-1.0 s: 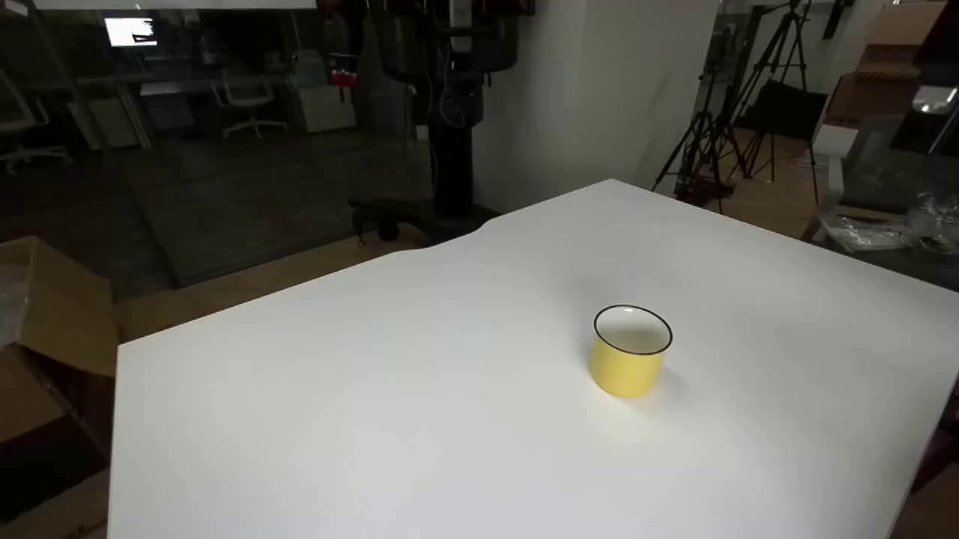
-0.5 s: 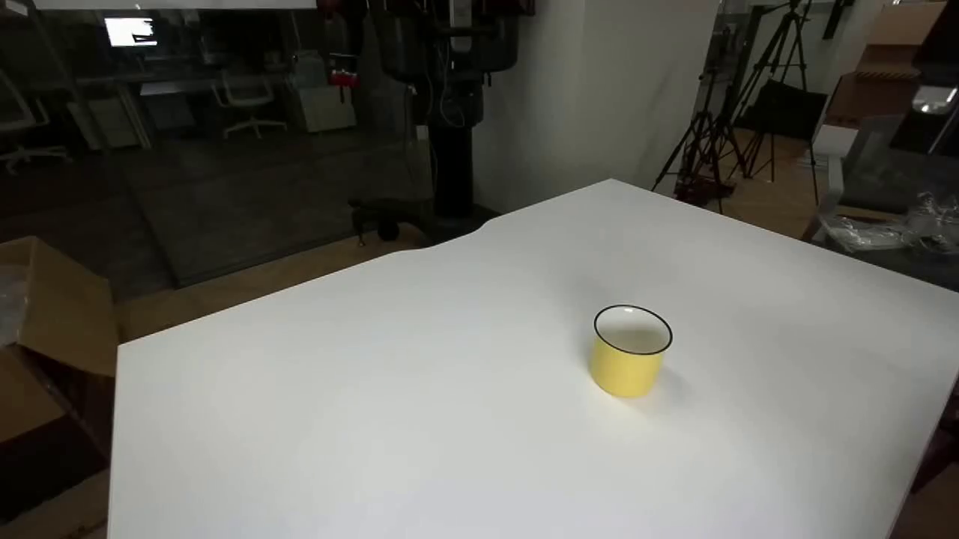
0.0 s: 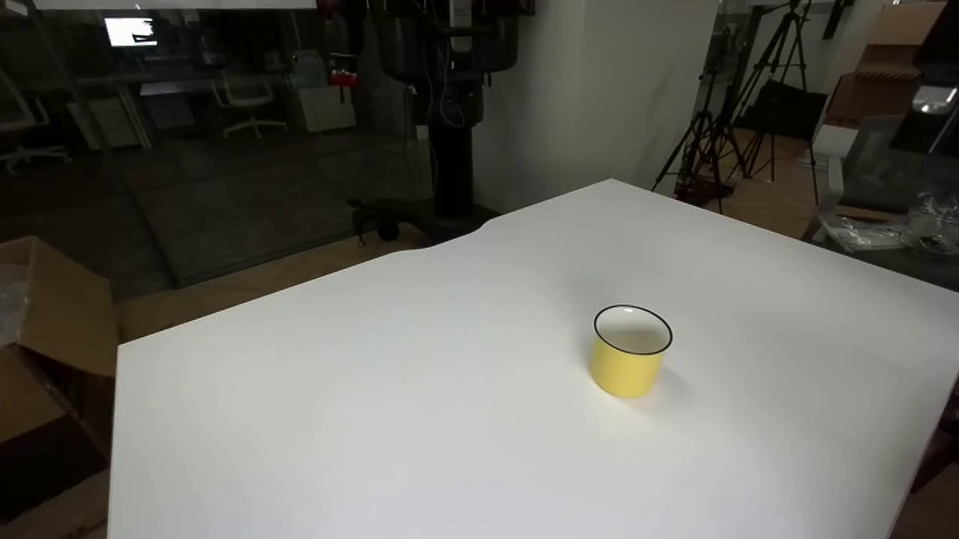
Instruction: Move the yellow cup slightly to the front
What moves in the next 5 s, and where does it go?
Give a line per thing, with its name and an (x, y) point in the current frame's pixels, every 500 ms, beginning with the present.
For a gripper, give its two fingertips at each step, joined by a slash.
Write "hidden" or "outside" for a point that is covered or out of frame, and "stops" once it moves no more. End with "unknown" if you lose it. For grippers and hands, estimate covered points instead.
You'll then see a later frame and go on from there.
gripper: (958, 154)/(913, 149) (936, 141)/(894, 143) (905, 150)/(885, 176) (852, 128)/(817, 156) (768, 129)/(724, 167) (729, 142)/(692, 179) (649, 181)/(636, 220) (636, 216)/(631, 256) (627, 263)/(635, 303) (651, 274)/(659, 315) (659, 284)/(666, 325)

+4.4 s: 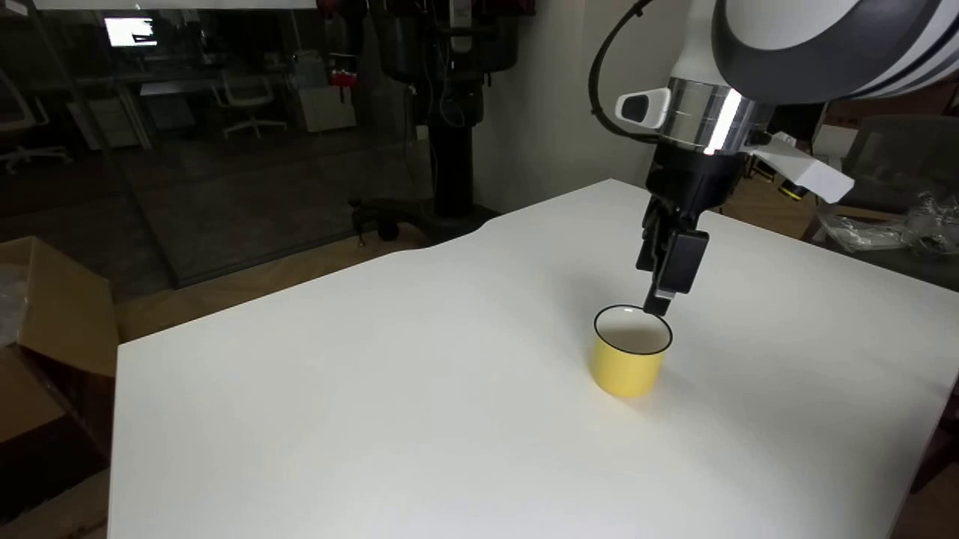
yellow cup: (631, 350) (631, 350) (631, 350) (631, 350) (631, 350) (631, 352) (620, 343) (606, 334) (598, 335) (584, 316) (577, 287)
gripper: (643, 269)/(651, 310) (660, 284)/(666, 325) (659, 276)/(663, 314) (662, 264)/(663, 298) (653, 266)/(657, 303) (617, 274)/(625, 312) (598, 296)/(605, 324) (591, 312)/(593, 320) (588, 315)/(590, 319) (583, 308)/(583, 312) (583, 271)/(582, 273)

